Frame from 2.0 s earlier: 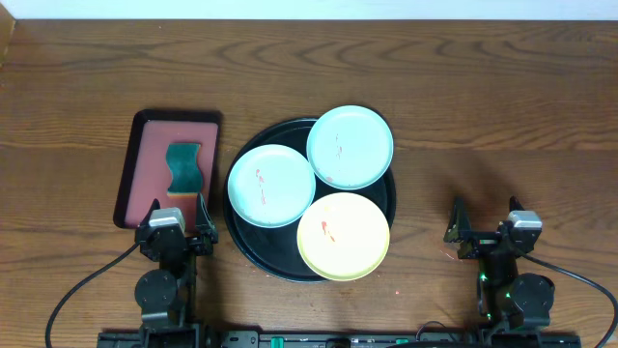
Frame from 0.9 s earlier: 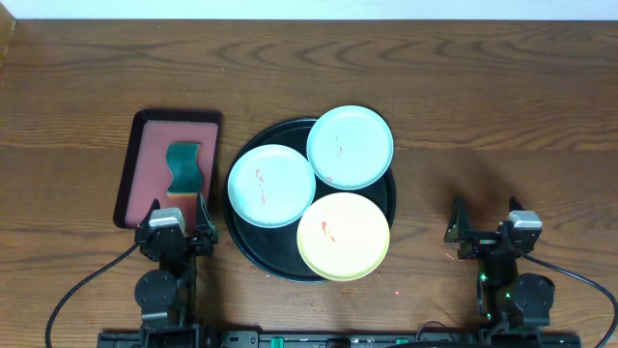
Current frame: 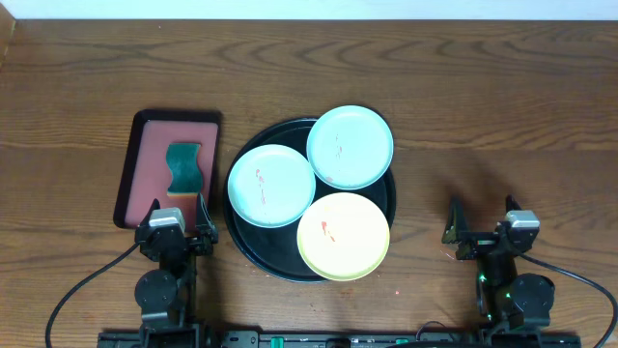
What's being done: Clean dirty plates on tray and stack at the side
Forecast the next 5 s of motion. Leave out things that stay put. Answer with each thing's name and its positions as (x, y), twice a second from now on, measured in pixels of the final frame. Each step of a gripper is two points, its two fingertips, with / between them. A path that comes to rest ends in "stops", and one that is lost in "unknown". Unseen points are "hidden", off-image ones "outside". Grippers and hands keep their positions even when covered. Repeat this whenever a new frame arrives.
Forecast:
left gripper: (155, 200)/(201, 194) (141, 193)/(199, 187) (141, 172)/(195, 166) (154, 130)/(198, 128) (164, 135)/(210, 131) (164, 133)/(210, 130) (154, 143)/(192, 140) (149, 148)/(183, 144) (158, 153)/(192, 148) (167, 160)/(196, 157) (174, 163)/(195, 161)
right gripper: (455, 196)/(510, 195) (458, 179)/(516, 171) (445, 147)/(502, 137) (427, 127)/(463, 124) (406, 116)/(430, 130) (322, 153)/(338, 159) (302, 180)/(313, 185) (302, 180)/(311, 183) stops

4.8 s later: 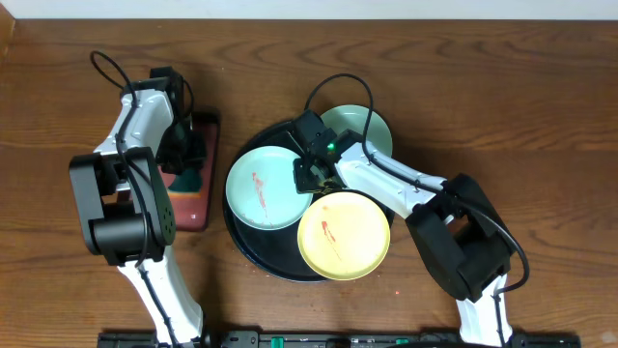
green sponge: (184, 168) (182, 164) (175, 159) (168, 155) (172, 159) (223, 177) (262, 188) (266, 176) (265, 180) (268, 197) (263, 196)
left gripper: (175, 164)/(196, 162) (172, 160)/(192, 159) (165, 155)/(186, 154) (158, 152)/(179, 150) (162, 156)/(183, 154) (213, 175)/(233, 173) (252, 186)/(272, 186) (256, 174)/(276, 176) (255, 178)/(274, 180) (259, 194)/(278, 196) (253, 193)/(273, 195)

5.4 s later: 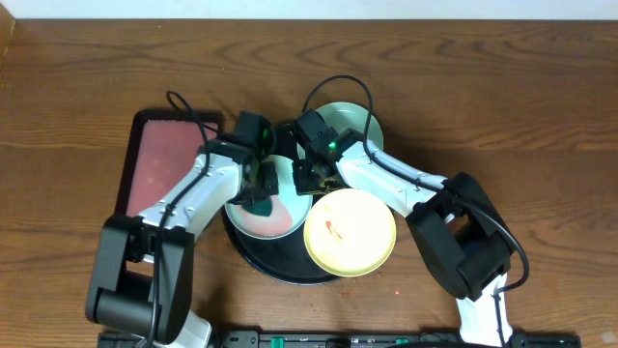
green sponge: (259, 194) (232, 159) (180, 169) (166, 175) stops
mint plate with long red streak: (268, 196) (267, 196) (275, 174) (281, 155) (279, 165) (277, 176) (348, 122) (439, 138) (449, 160) (442, 177) (442, 177)
left gripper: (249, 192)/(269, 193) (220, 160)/(239, 158) (168, 173)/(188, 166) (155, 179)/(176, 170) stops
right gripper: (301, 180)/(307, 183) (301, 180)/(307, 183) (304, 168)/(311, 172) (282, 178)/(288, 181) (285, 181)/(291, 184) (289, 183)/(295, 187) (392, 129)/(399, 132) (478, 148)/(484, 150) (484, 172)/(491, 175) (474, 192)/(481, 195) (467, 171)/(481, 184)

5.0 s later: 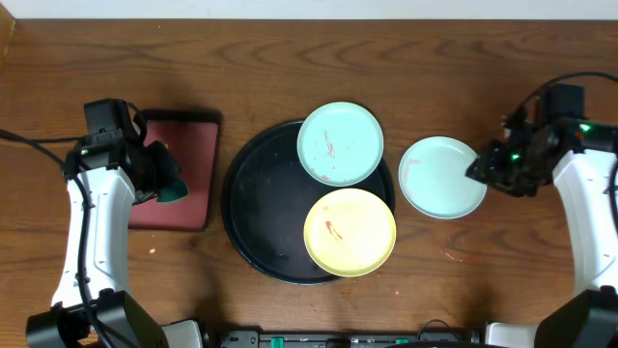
green sponge: (168, 178) (168, 178) (168, 178) (168, 178) (168, 178) (170, 179) (182, 183) (223, 184) (264, 209) (280, 226) (277, 225)
yellow plate: (350, 232) (350, 232) (351, 231) (352, 230) (320, 220) (295, 228) (296, 229) (294, 229) stops
left gripper: (157, 181)/(178, 173) (157, 181)/(178, 173) (157, 181)/(178, 173) (157, 181)/(178, 173) (157, 181)/(178, 173) (159, 182)/(179, 174) (171, 185)/(192, 178) (212, 185)/(233, 180) (254, 207)/(274, 206) (270, 224)/(290, 224) (267, 223)/(288, 223)
right gripper: (467, 171)/(481, 184) (423, 189)/(435, 198) (404, 200)/(413, 207) (390, 210)/(396, 213) (360, 206)/(366, 209) (329, 214)/(334, 217) stops

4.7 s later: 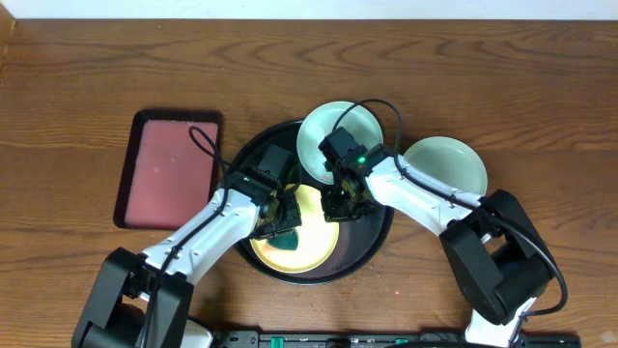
green sponge: (284, 227) (272, 224) (285, 221) (280, 219) (295, 218) (291, 220) (281, 218) (269, 211) (224, 166) (208, 168) (192, 171)
yellow plate: (294, 228) (291, 224) (293, 226) (291, 223) (294, 226) (294, 228) (292, 226) (292, 227) (293, 225) (302, 212) (310, 199)
left gripper: (274, 225)/(295, 225) (263, 222)/(283, 222) (274, 219)/(295, 221) (270, 217)/(290, 218) (284, 216)/(304, 219) (280, 218)/(300, 220) (271, 217)/(291, 217) (259, 209)/(279, 208) (213, 166)/(234, 162) (198, 169)/(218, 164) (182, 172)/(202, 166)
right gripper: (326, 212)/(332, 215) (324, 210)/(330, 213) (326, 210)/(332, 213) (325, 209)/(331, 212) (326, 210)/(332, 213) (326, 211)/(332, 213) (325, 210)/(330, 213) (325, 211)/(331, 214) (327, 210)/(332, 213) (332, 208)/(338, 211) (338, 205)/(343, 208)

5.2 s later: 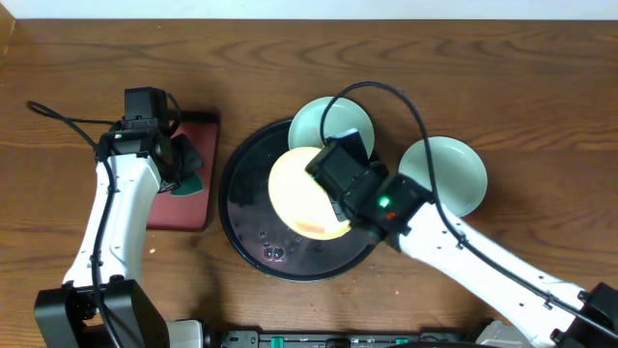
yellow plate: (314, 193) (330, 164) (348, 156) (364, 151) (380, 146) (401, 156) (422, 166) (442, 176) stops
right gripper: (340, 204)/(346, 207) (335, 188)/(341, 191) (363, 175)/(369, 178) (393, 164)/(400, 167) (424, 153)/(431, 156) (422, 136)/(430, 142) (420, 119)/(429, 129) (418, 102)/(428, 115) (370, 106)/(380, 114) (361, 121)/(368, 125) (357, 127)/(363, 130)

